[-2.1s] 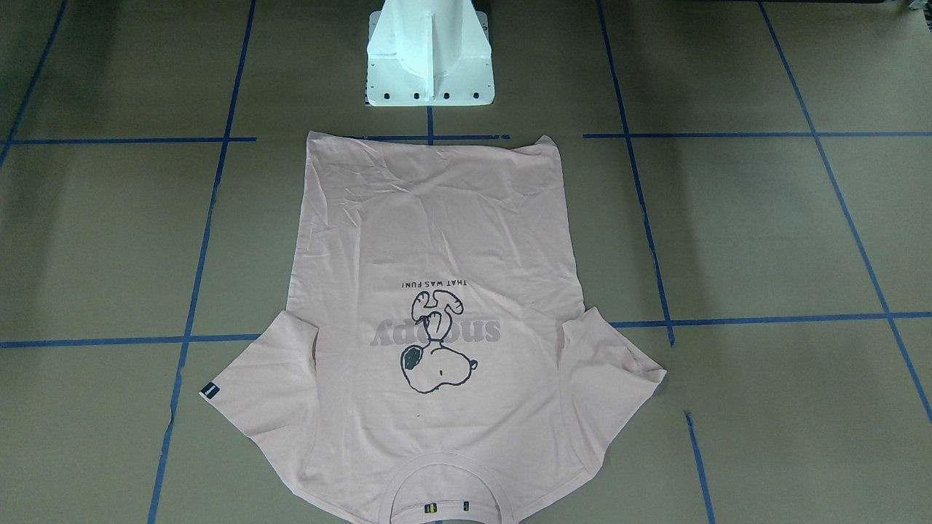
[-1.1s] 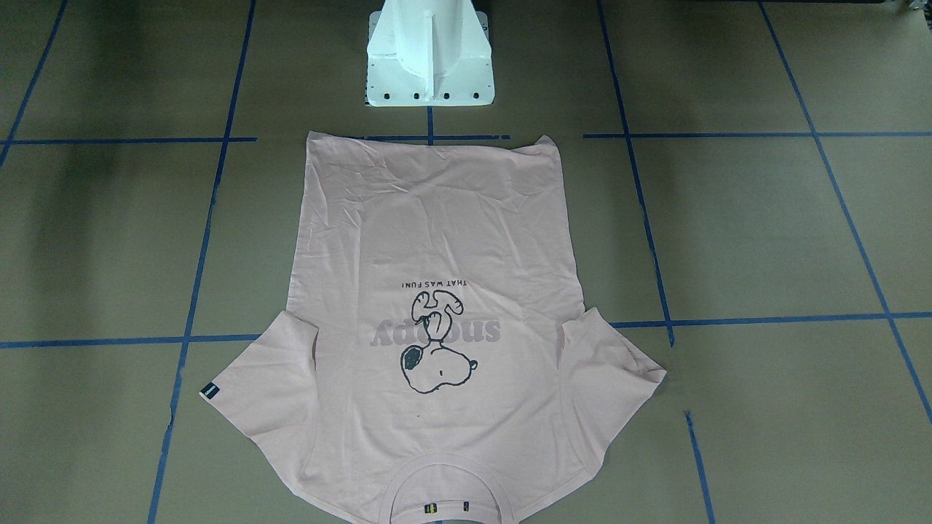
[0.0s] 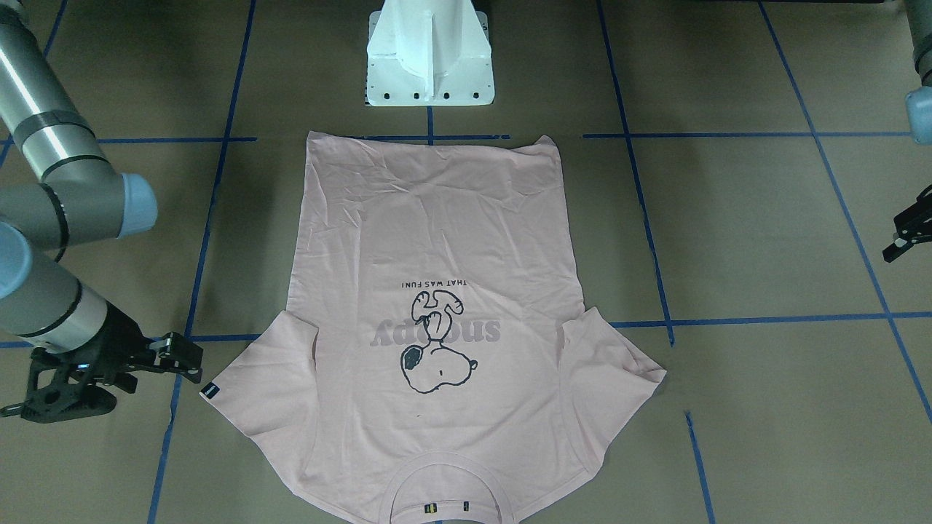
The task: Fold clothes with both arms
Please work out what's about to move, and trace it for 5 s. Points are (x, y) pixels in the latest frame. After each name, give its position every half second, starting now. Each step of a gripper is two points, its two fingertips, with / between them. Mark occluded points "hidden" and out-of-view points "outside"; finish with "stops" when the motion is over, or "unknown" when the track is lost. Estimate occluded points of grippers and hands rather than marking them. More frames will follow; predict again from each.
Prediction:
robot's left gripper: outside/(888, 260) outside/(886, 261) outside/(885, 260) outside/(886, 261) outside/(886, 261) outside/(886, 261) outside/(886, 261) outside/(886, 261) outside/(885, 260) (884, 304)/(826, 281) (727, 328)/(674, 323)
robot's right gripper: (199, 379)/(138, 389) (230, 386)/(171, 394) (235, 387)/(177, 395) (235, 386)/(180, 393) (231, 389)/(193, 395) (214, 396)/(208, 397) (245, 397)/(244, 397) (342, 380)/(340, 381) (367, 383)/(355, 388) (393, 357)/(339, 371) (315, 307)/(251, 311)

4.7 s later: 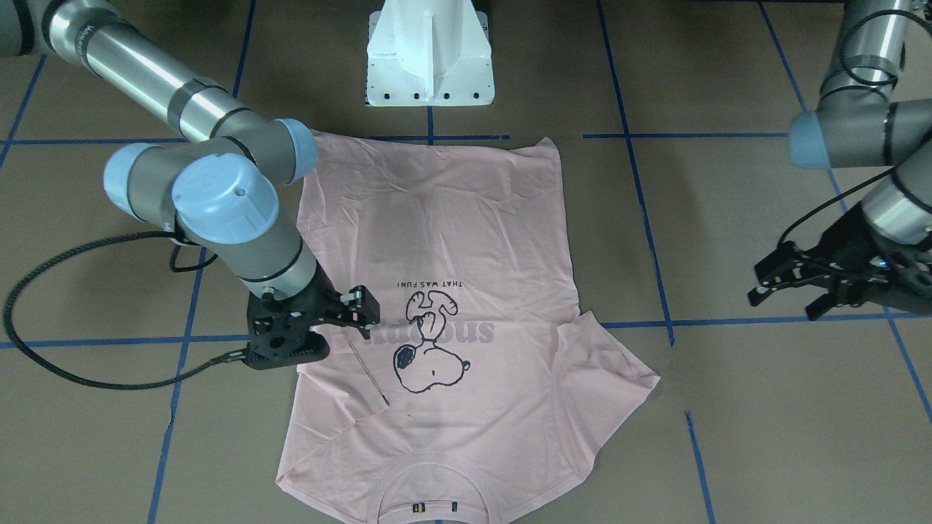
robot's left gripper: (816, 315)/(761, 301) (702, 341)/(650, 340) (679, 372)/(629, 375) (668, 381)/(631, 383) (647, 384)/(644, 384) (595, 364)/(594, 364) (510, 399)/(510, 399) (503, 394)/(474, 399) (555, 317)/(502, 318) (618, 220)/(567, 215) (621, 205)/(571, 200)
robot's right gripper: (372, 337)/(312, 348) (296, 299)/(232, 301) (289, 297)/(224, 299) (291, 297)/(227, 299) (293, 296)/(229, 298) (295, 294)/(231, 296) (299, 294)/(237, 297) (300, 294)/(238, 297) (306, 266)/(247, 269) (317, 199)/(269, 202) (333, 149)/(288, 147)

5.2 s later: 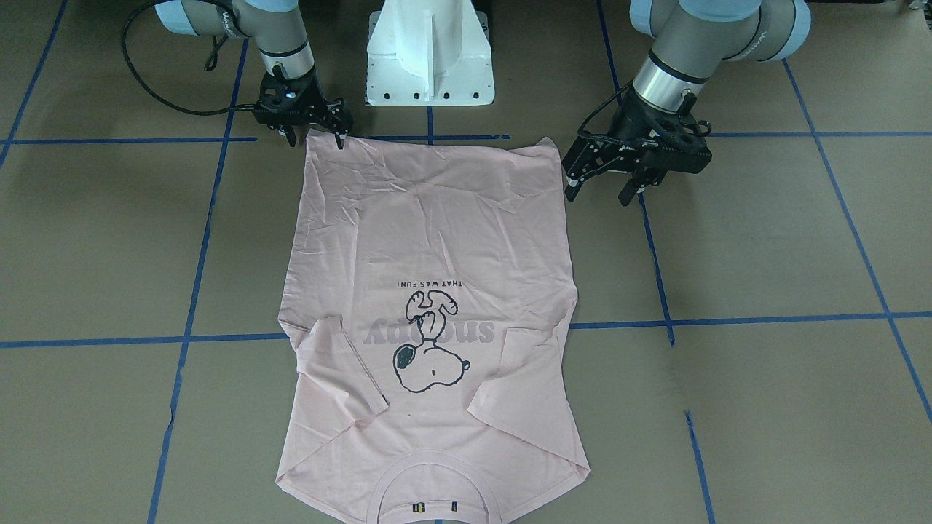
robot's left gripper: (619, 205)/(570, 199) (614, 205)/(564, 198) (613, 205)/(563, 199) (612, 205)/(562, 199) (603, 203)/(554, 198) (589, 173)/(545, 178) (563, 144)/(527, 157) (567, 148)/(533, 162) (567, 150)/(535, 164) (565, 149)/(534, 163) (551, 155)/(541, 159)
robot's right gripper: (340, 147)/(296, 145) (342, 148)/(299, 146) (331, 147)/(314, 146) (321, 145)/(321, 145) stops

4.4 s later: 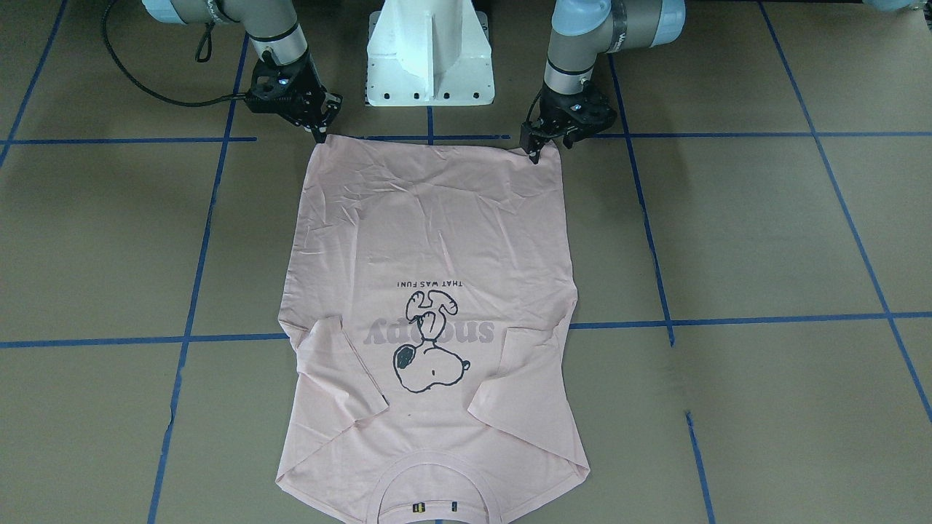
pink Snoopy T-shirt: (433, 338) (433, 338) (433, 338) (433, 338) (433, 338) (433, 338) (433, 338) (433, 333) (433, 322) (435, 262) (438, 264)
robot's left gripper: (565, 149)/(534, 162) (554, 154)/(538, 160) (546, 156)/(546, 156) (559, 151)/(538, 159) (568, 144)/(532, 160) (566, 147)/(534, 160) (553, 154)/(545, 158) (544, 150)/(544, 150) (540, 118)/(539, 118) (524, 62)/(523, 62) (530, 73)/(529, 73)
robot's right gripper: (323, 141)/(322, 141) (323, 141)/(323, 141) (323, 141)/(323, 141) (323, 141)/(323, 141) (323, 140)/(323, 140) (323, 140)/(323, 140) (324, 140)/(323, 140) (323, 139)/(322, 139) (313, 118)/(313, 118) (299, 73)/(299, 73) (317, 91)/(317, 91)

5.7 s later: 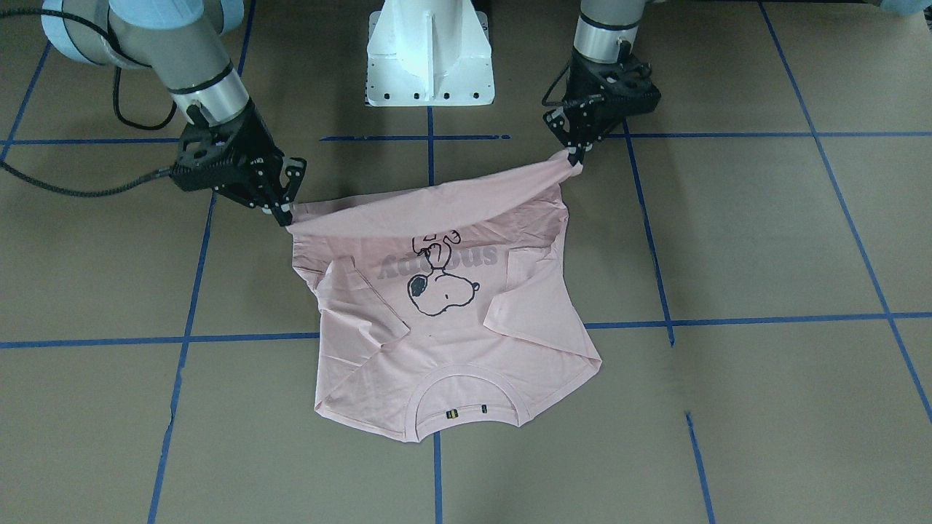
pink Snoopy T-shirt: (443, 304) (449, 317) (456, 331) stops
robot's left gripper: (575, 168)/(574, 168) (614, 286)/(613, 286) (638, 342)/(637, 342) (625, 353)/(624, 353) (620, 352)/(616, 353) (636, 344)/(600, 354) (633, 331)/(583, 343) (610, 311)/(562, 323) stops
robot's right gripper: (289, 226)/(289, 226) (302, 314)/(302, 314) (284, 390)/(284, 390) (292, 404)/(292, 404) (310, 395)/(310, 395) (323, 389)/(303, 391) (335, 343)/(280, 345) (335, 278)/(283, 275) (339, 271)/(289, 266) (338, 272)/(289, 268) (329, 269)/(310, 268)

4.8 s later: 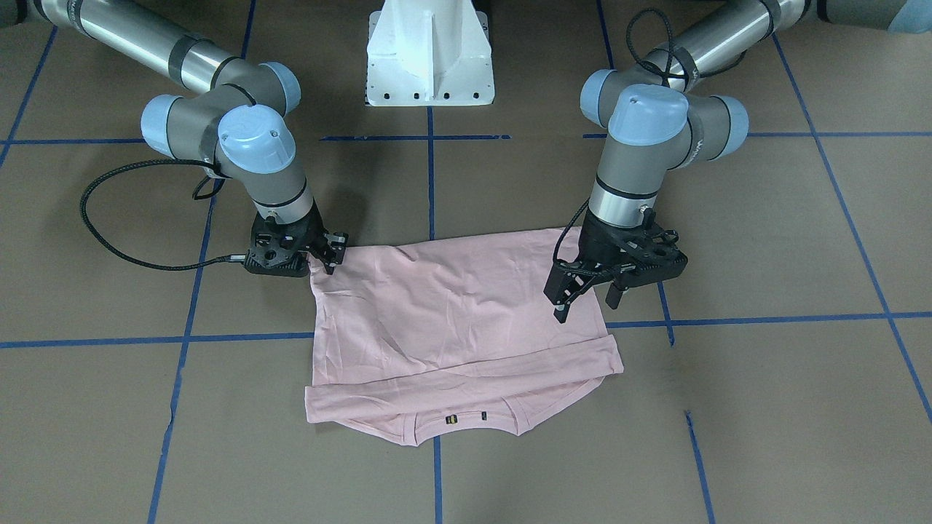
pink Snoopy T-shirt: (456, 333) (453, 332) (427, 314) (392, 278) (356, 238) stops
robot's left gripper: (608, 309)/(560, 320) (608, 309)/(560, 320) (607, 308)/(559, 320) (602, 305)/(554, 316) (588, 293)/(538, 302) (539, 224)/(496, 235) (516, 185)/(482, 203) (508, 188)/(477, 207) (506, 197)/(482, 211) (502, 201)/(486, 210) (496, 209)/(495, 209)
robot's right gripper: (334, 271)/(301, 268) (323, 266)/(321, 266) (305, 246)/(303, 246) (260, 159)/(258, 159) (281, 109)/(271, 109) (310, 120)/(265, 123) (314, 139)/(266, 142) stops

